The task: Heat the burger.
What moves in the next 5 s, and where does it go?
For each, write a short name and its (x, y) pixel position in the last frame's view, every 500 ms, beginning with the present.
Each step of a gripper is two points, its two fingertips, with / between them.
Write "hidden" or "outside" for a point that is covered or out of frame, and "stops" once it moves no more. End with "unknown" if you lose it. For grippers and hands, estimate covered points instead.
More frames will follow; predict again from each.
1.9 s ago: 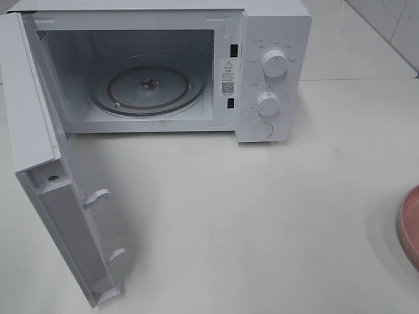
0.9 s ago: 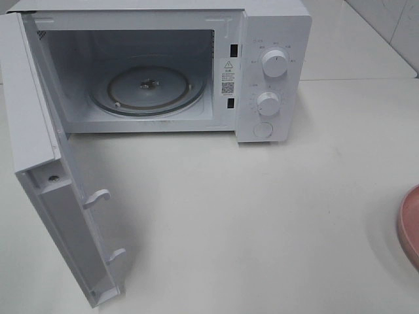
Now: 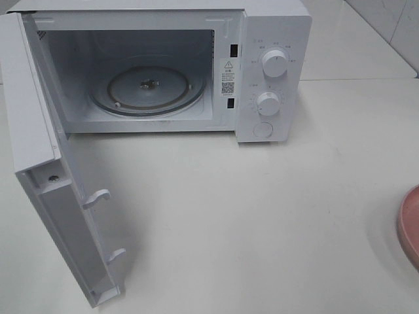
white microwave door: (55, 159) (55, 159) (55, 159) (55, 159) (55, 159) (55, 159) (55, 159) (59, 157) (73, 149) (101, 127) (112, 110)
black robot gripper: outside outside outside outside outside outside outside outside (34, 116)/(23, 163) (78, 100)/(68, 145) (120, 87)/(119, 123)

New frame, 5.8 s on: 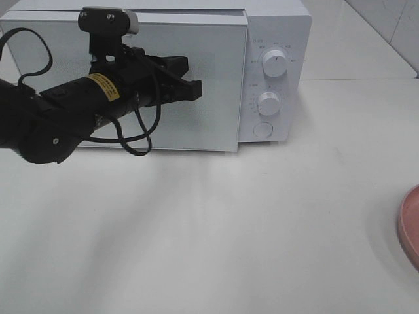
black robot gripper: (187, 65)/(200, 90) (200, 74)/(214, 95) (214, 83)/(228, 101) (221, 96)/(233, 114) (202, 124)/(202, 156) (182, 152)/(170, 198) (87, 149)/(11, 136) outside outside outside outside

